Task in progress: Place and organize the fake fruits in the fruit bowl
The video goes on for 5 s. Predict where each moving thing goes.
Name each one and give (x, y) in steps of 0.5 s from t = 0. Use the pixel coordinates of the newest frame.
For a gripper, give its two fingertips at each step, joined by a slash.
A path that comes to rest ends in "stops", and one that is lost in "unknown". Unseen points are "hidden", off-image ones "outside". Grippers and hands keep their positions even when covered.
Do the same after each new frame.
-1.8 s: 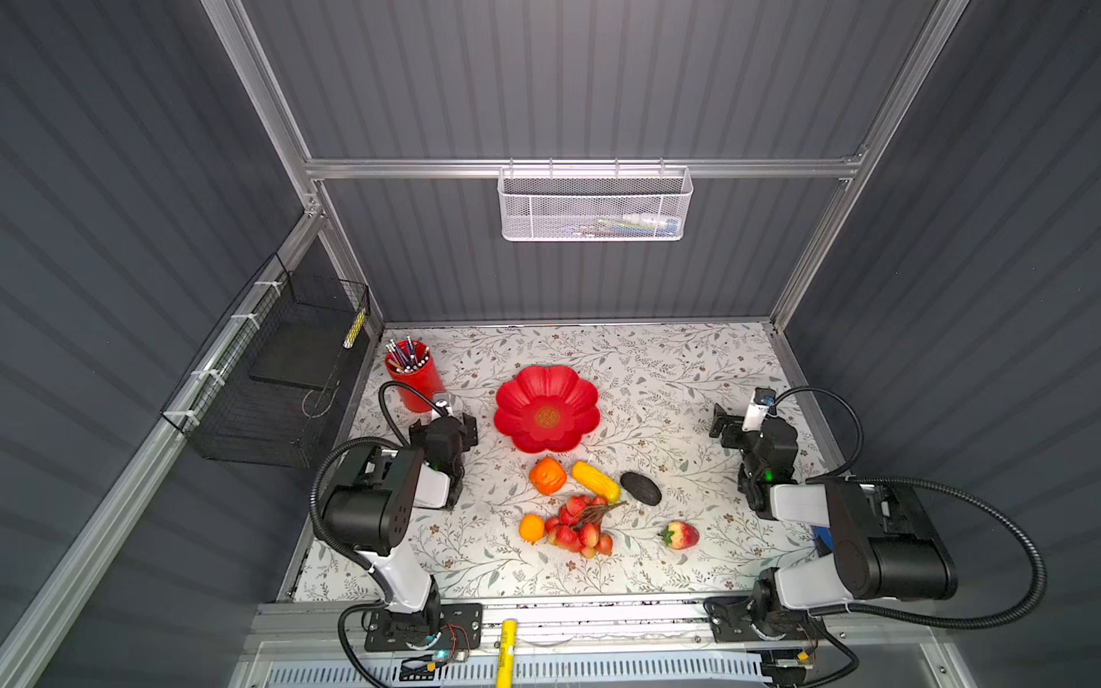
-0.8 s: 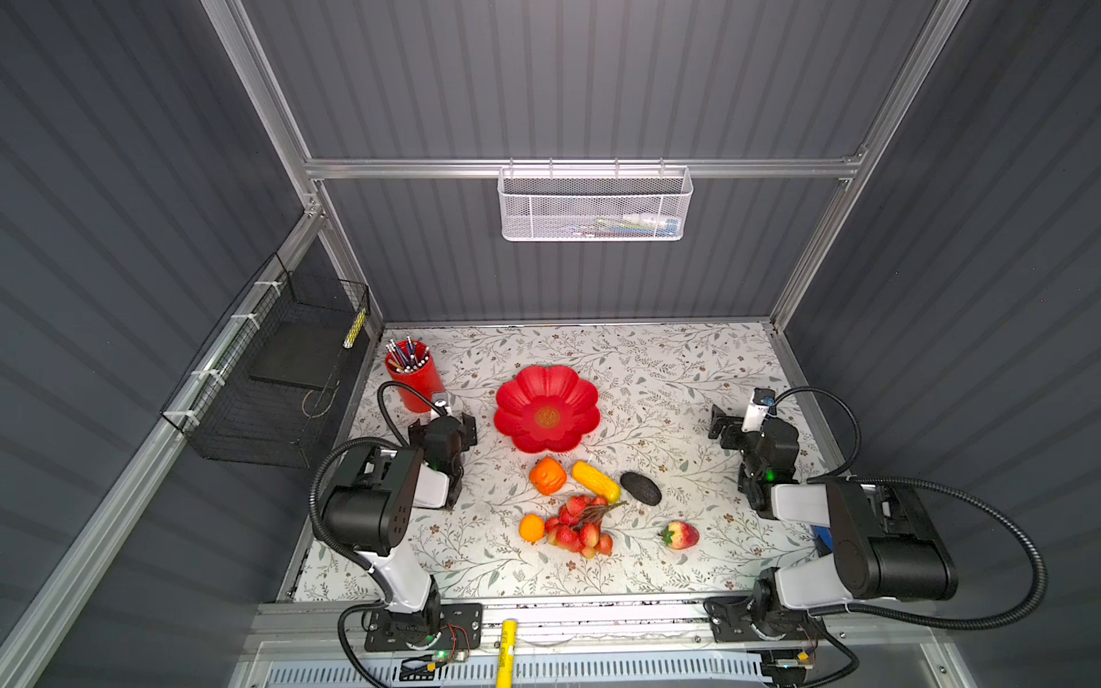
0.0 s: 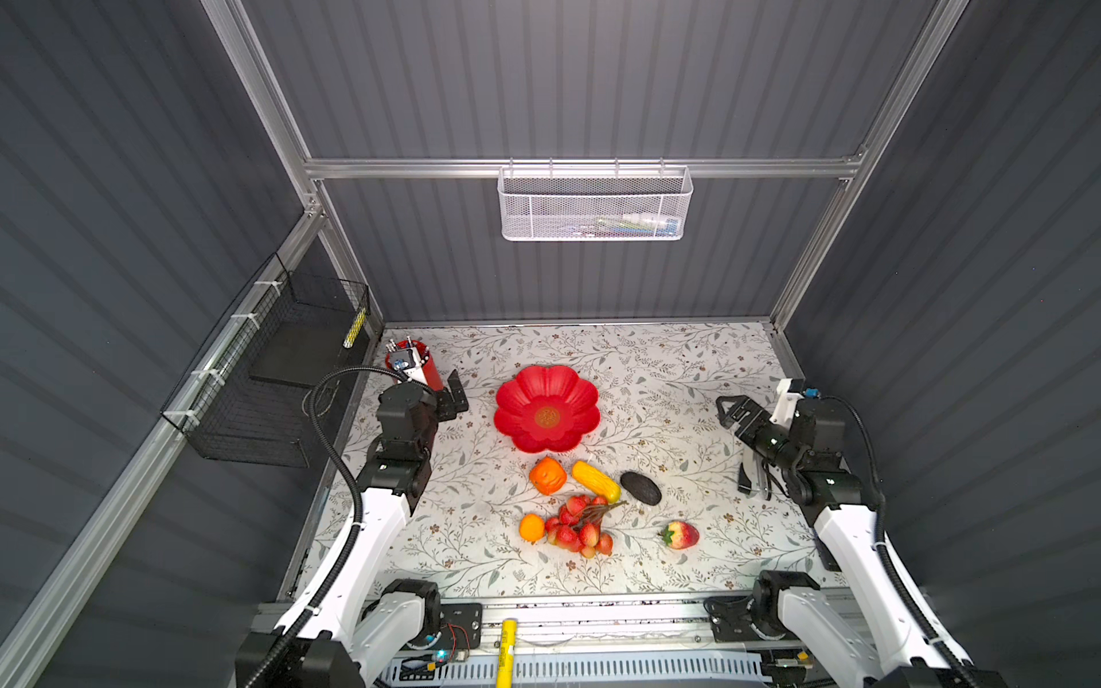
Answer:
red and yellow strawberry: (680, 535) (680, 535) (680, 535) (677, 532) (675, 521) (664, 454) hidden hidden hidden (568, 411) (568, 411)
robot's left gripper: (407, 382)/(454, 373) (406, 385)/(455, 377) (408, 386)/(457, 379) (409, 386)/(458, 380) (411, 388)/(459, 382) (411, 389)/(459, 383) (407, 391)/(456, 384) (404, 392)/(453, 384) (404, 392)/(453, 385) (433, 394)/(474, 389) (490, 484)/(525, 477)
robot's right gripper: (718, 399)/(747, 418) (673, 481)/(699, 511) (667, 518)/(694, 555) (659, 510)/(679, 540) (660, 505)/(670, 521) (669, 451)/(684, 461) (589, 393)/(606, 392) (559, 405)/(574, 401) (552, 409)/(577, 402) (585, 370)/(624, 360) (641, 410)/(680, 408)

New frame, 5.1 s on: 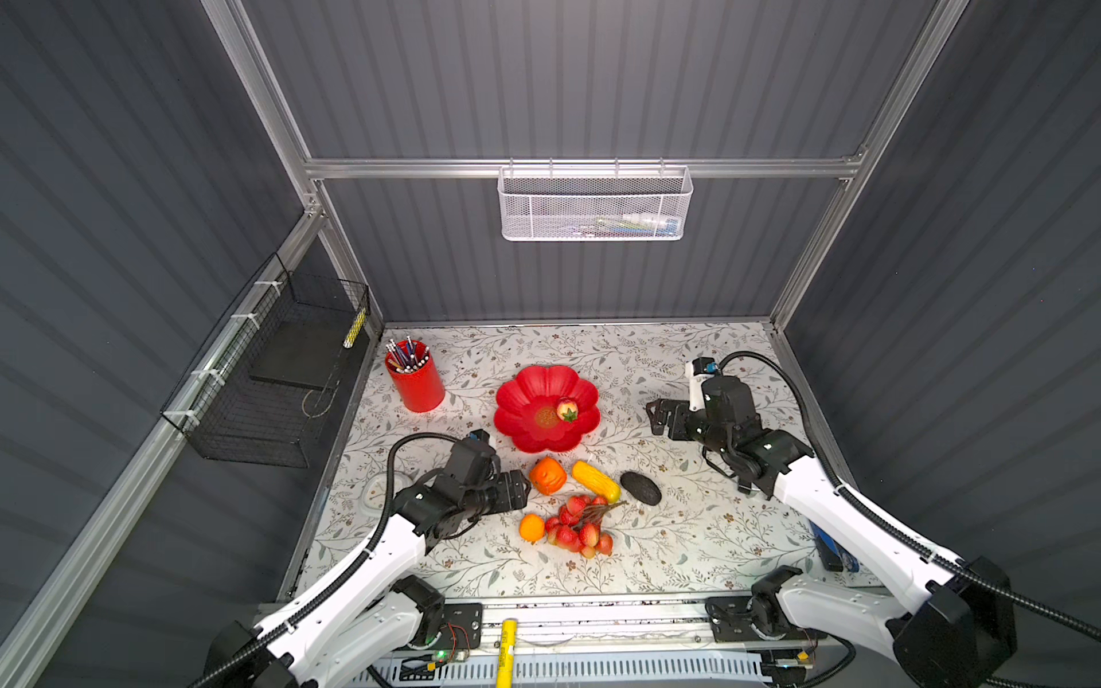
small yellow-orange citrus: (532, 528) (532, 528) hidden hidden hidden hidden hidden (547, 416) stops
dark avocado: (640, 488) (640, 488) (640, 488) (640, 488) (640, 488) (640, 488) (640, 488) (639, 487) (627, 451) (602, 411) (575, 420)
robot's left gripper: (494, 493)/(529, 487) (516, 523)/(549, 520) (518, 526)/(537, 524) (525, 441)/(546, 441) (540, 409)/(558, 410) (538, 417)/(560, 418) (533, 407)/(568, 408) (490, 384)/(535, 379) (438, 446)/(482, 428) (434, 466)/(476, 445) (436, 472)/(478, 452)
robot's right gripper: (646, 406)/(685, 406) (654, 406)/(693, 407) (656, 407)/(695, 409) (656, 417)/(694, 419) (652, 442)/(689, 443) (651, 458)/(687, 458) (643, 465)/(678, 464) (629, 484)/(660, 480) (640, 467)/(657, 464) (593, 414)/(608, 409) (566, 424)/(583, 415)

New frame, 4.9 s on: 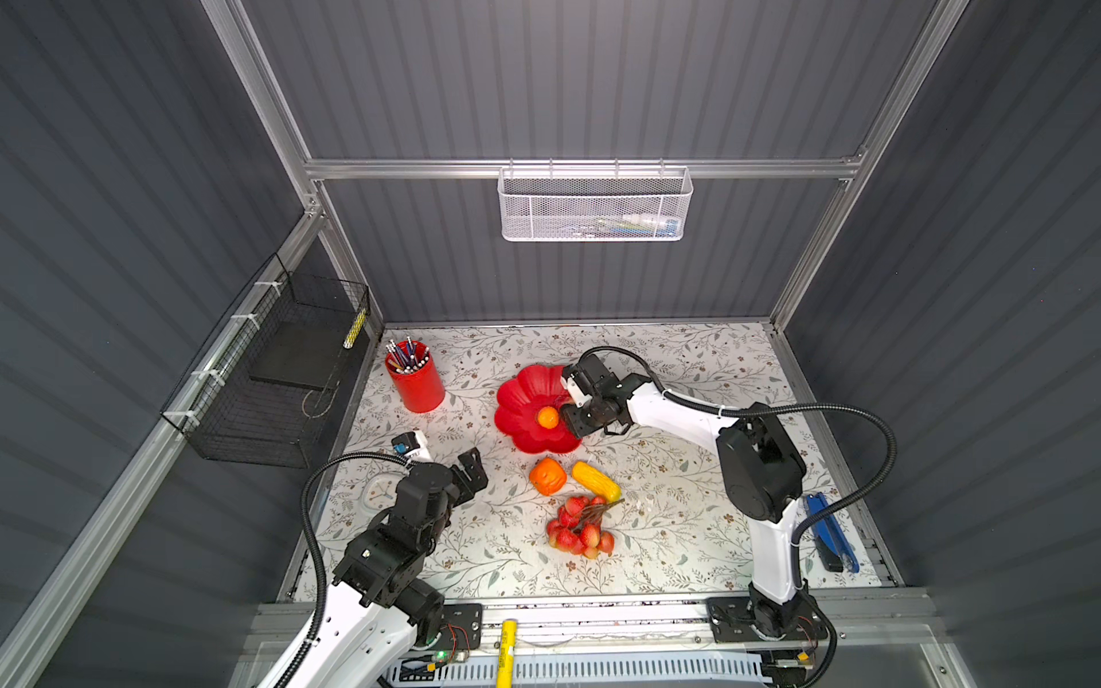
small yellow-orange citrus: (547, 416) (530, 411) (530, 411) (530, 411) (530, 411) (530, 411) (530, 411) hidden hidden hidden (528, 397)
large orange: (547, 475) (547, 475) (547, 475) (547, 475) (547, 475) (547, 475) hidden hidden (538, 420) (533, 418) (529, 418)
robot's left gripper: (435, 472)/(477, 452) (454, 473)/(496, 457) (501, 473)/(540, 465) (522, 476)/(562, 472) (527, 472)/(561, 468) (527, 475)/(564, 470) (524, 478)/(551, 475) (519, 410)/(547, 414) (526, 415)/(556, 424) (498, 383)/(544, 389) (432, 434)/(480, 422)
robot's right gripper: (567, 423)/(583, 416) (562, 412)/(589, 400) (612, 422)/(649, 414) (630, 422)/(666, 420) (633, 423)/(668, 421) (633, 423)/(669, 421) (636, 423)/(672, 421) (641, 427)/(677, 426) (638, 451)/(671, 448) (607, 481)/(635, 473) (585, 480)/(609, 471)

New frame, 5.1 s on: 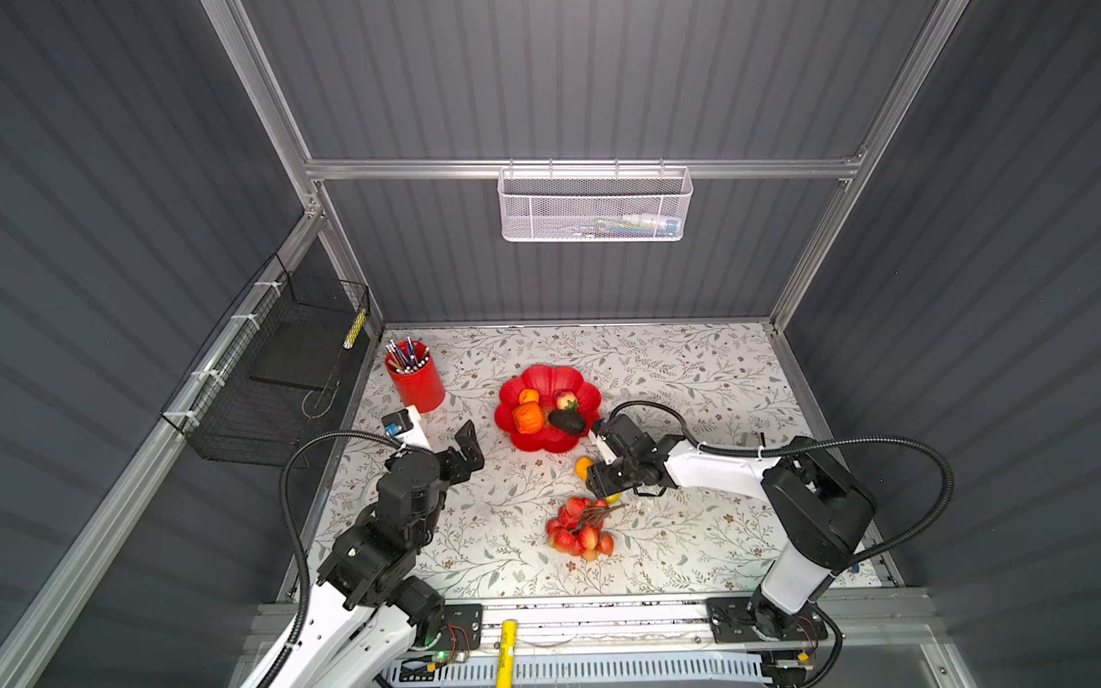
long yellow fruit: (599, 480) (624, 449) (596, 409) (581, 402) stops
bunch of red lychees: (581, 528) (581, 528) (581, 528) (581, 528) (581, 528) (581, 528) (582, 529) (584, 531) (583, 521) (552, 435) (550, 411)
robot's left gripper: (424, 438)/(472, 424) (429, 441)/(476, 426) (437, 442)/(484, 432) (444, 447)/(491, 442) (498, 429)/(537, 435) (578, 460)/(608, 486) (607, 495)/(629, 523) (614, 502)/(622, 511) (610, 492)/(613, 494) (562, 390)/(565, 392) (568, 367)/(570, 369)
robot's right gripper: (587, 481)/(608, 473) (614, 456)/(628, 451) (585, 398)/(600, 393) (574, 396)/(595, 390) (601, 372)/(635, 367) (652, 417)/(687, 422) (659, 413)/(693, 421) (663, 415)/(696, 422) (663, 415)/(697, 423) (668, 415)/(701, 422) (674, 416)/(708, 424)

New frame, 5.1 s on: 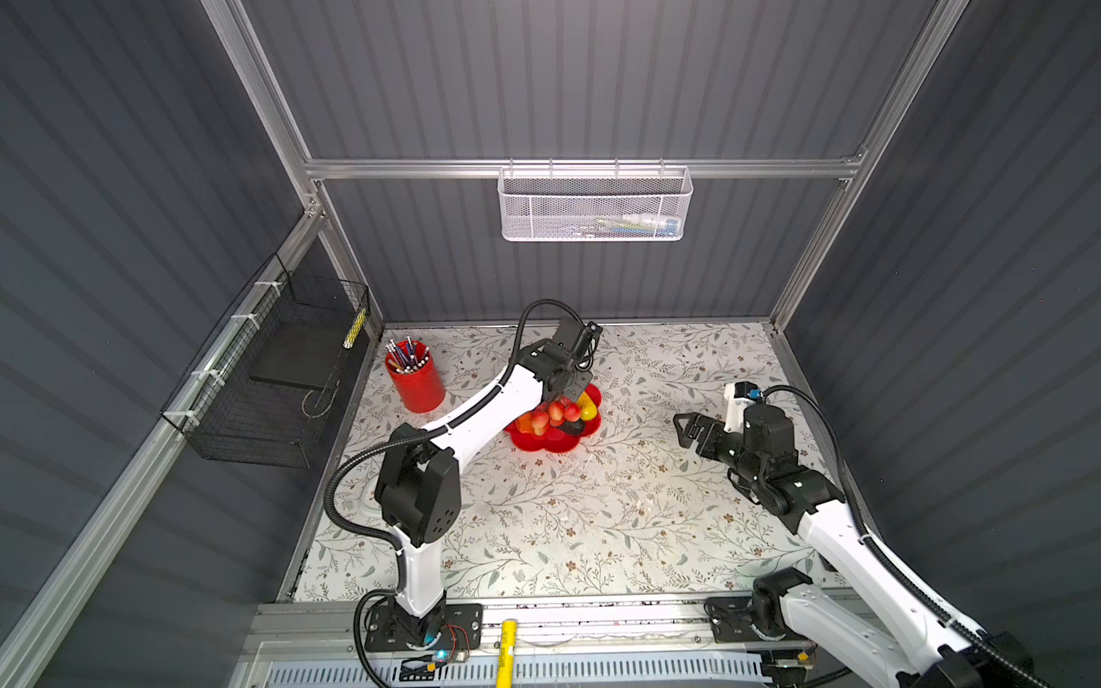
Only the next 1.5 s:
robot's left gripper: (567, 371)/(570, 373) (543, 370)/(579, 388) (475, 353)/(526, 357) (395, 456)/(440, 443)
robot's right gripper: (675, 417)/(709, 425) (680, 417)/(715, 425) (698, 409)/(738, 417) (727, 413)/(772, 421)

